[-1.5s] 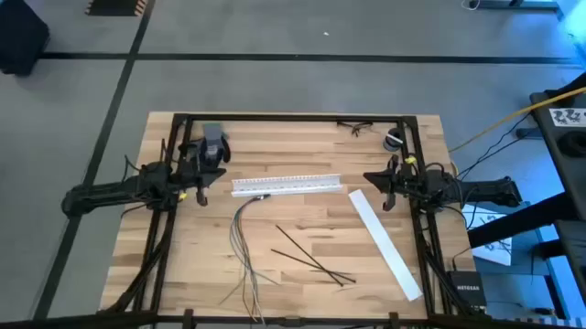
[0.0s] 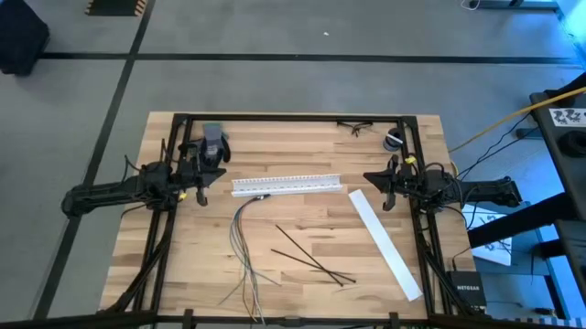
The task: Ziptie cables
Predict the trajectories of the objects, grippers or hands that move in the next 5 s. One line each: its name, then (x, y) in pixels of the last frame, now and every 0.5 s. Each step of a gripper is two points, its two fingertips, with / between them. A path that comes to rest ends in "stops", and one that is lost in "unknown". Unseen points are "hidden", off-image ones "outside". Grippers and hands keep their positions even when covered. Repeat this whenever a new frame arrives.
robot's left gripper: (228, 172)/(228, 172) (228, 172)/(228, 172) (228, 172)/(228, 172) (228, 172)/(228, 172) (228, 172)/(228, 172) (227, 170)/(227, 170) (235, 175)/(235, 175) (270, 207)/(270, 207) (283, 235)/(283, 235) (287, 242)/(287, 242) (290, 245)/(288, 253)
robot's right gripper: (364, 175)/(364, 175) (364, 175)/(364, 175) (364, 175)/(364, 175) (364, 175)/(364, 175) (364, 175)/(364, 175) (363, 178)/(363, 178) (373, 156)/(373, 156) (366, 169)/(366, 169) (360, 200)/(358, 196) (350, 243)/(347, 236) (342, 283)/(340, 274)

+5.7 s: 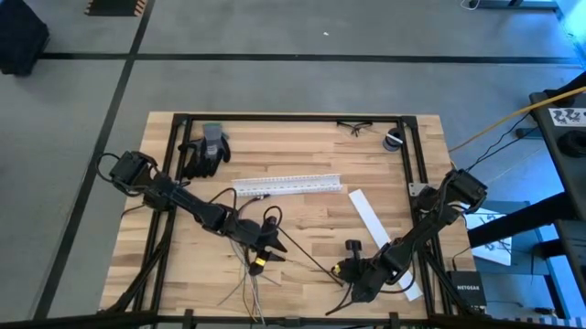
black zip tie: (313, 266) (304, 256) (293, 248) (287, 247) (287, 247) (292, 241) (303, 228) (307, 220) (308, 223) stops
robot's left gripper: (286, 253)/(285, 261) (292, 252)/(290, 258) (297, 223)/(297, 234) (302, 233)/(302, 241) (302, 236)/(301, 241) (304, 233)/(304, 233) (314, 214)/(314, 214) (315, 213)/(315, 213) (315, 213)/(315, 213) (313, 217)/(313, 217) (311, 211)/(311, 211)
robot's right gripper: (339, 270)/(339, 269) (331, 238)/(331, 238) (319, 229)/(319, 229) (311, 228)/(311, 228) (311, 228)/(311, 228) (313, 228)/(313, 225) (324, 244)/(322, 235) (299, 239)/(296, 236) (294, 240)/(294, 239) (305, 252)/(305, 252) (320, 243)/(320, 243)

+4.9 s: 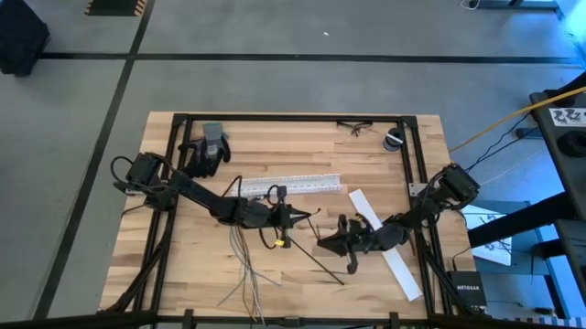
black zip tie: (310, 225) (311, 229) (309, 231) (307, 231) (308, 236) stops
robot's left gripper: (311, 213)/(311, 213) (310, 209)/(310, 209) (309, 211)/(309, 211) (304, 219)/(304, 220) (301, 208)/(305, 211) (305, 216)/(308, 219) (305, 217)/(310, 222) (303, 216)/(309, 221) (304, 223)/(309, 226) (303, 225)/(309, 228) (310, 224)/(316, 227)
robot's right gripper: (318, 245)/(318, 245) (317, 247)/(317, 247) (312, 250)/(312, 250) (314, 251)/(314, 251) (316, 256)/(316, 256) (312, 257)/(312, 257) (305, 256)/(305, 256) (306, 254)/(306, 254) stops

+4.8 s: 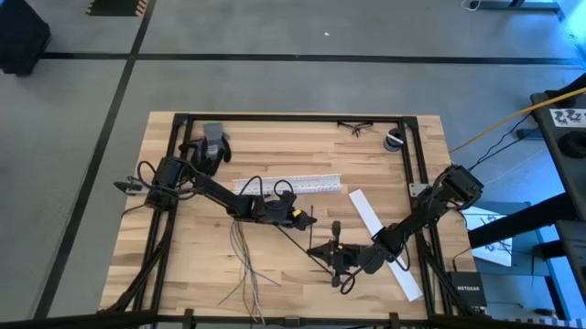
black zip tie: (311, 236) (312, 237) (310, 239) (309, 237) (305, 234) (303, 234) (301, 235) (300, 238) stops
robot's left gripper: (306, 222)/(313, 224) (309, 226)/(315, 230) (308, 228)/(314, 231) (312, 227)/(316, 230) (312, 218)/(312, 218) (308, 210)/(308, 210) (305, 214)/(305, 214) (303, 219)/(303, 219) (303, 222)/(303, 222) stops
robot's right gripper: (306, 251)/(306, 251) (307, 251)/(307, 251) (306, 255)/(306, 255) (305, 259)/(305, 259) (306, 259)/(306, 259) (309, 257)/(309, 257) (309, 260)/(309, 260) stops

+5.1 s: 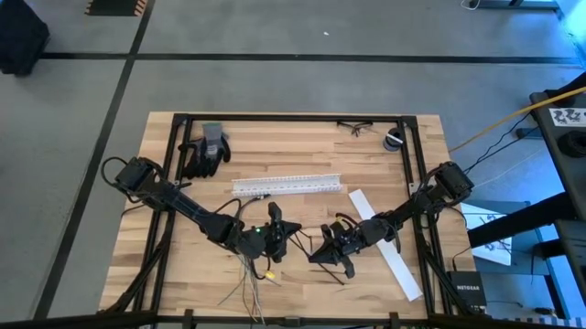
black zip tie: (299, 239) (299, 240) (299, 241) (301, 242) (300, 239) (299, 238) (301, 234) (310, 229) (311, 230) (307, 235) (309, 235)
robot's left gripper: (302, 224)/(302, 224) (302, 224)/(302, 224) (299, 225)/(299, 225) (298, 229)/(298, 229) (298, 230)/(298, 230) (295, 221)/(295, 221) (296, 217)/(296, 218) (296, 211)/(298, 217) stops
robot's right gripper: (309, 262)/(309, 262) (308, 259)/(308, 259) (311, 262)/(311, 262) (314, 262)/(314, 262) (308, 251)/(308, 251) (304, 249)/(304, 249) (304, 246)/(304, 246) (309, 246)/(309, 246) (309, 247)/(309, 247) (308, 256)/(308, 256) (308, 254)/(308, 254)

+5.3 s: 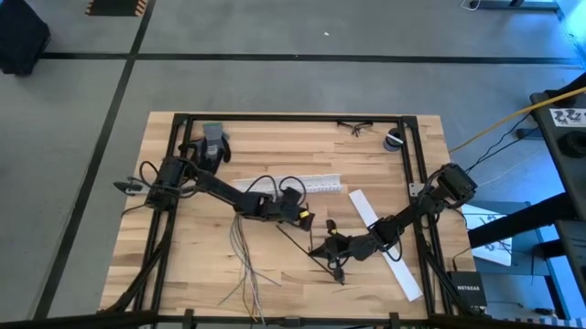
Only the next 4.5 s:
black zip tie: (310, 236) (314, 235) (314, 234) (309, 239) (304, 244) (301, 251) stops
robot's left gripper: (304, 213)/(311, 217) (312, 213)/(318, 218) (318, 215)/(318, 215) (308, 210)/(308, 210) (298, 223)/(298, 223) (302, 236)/(302, 236) (301, 238)/(301, 238) stops
robot's right gripper: (308, 254)/(308, 254) (309, 253)/(309, 253) (309, 254)/(309, 254) (311, 258)/(311, 258) (310, 269)/(310, 269) (314, 270)/(314, 270) stops

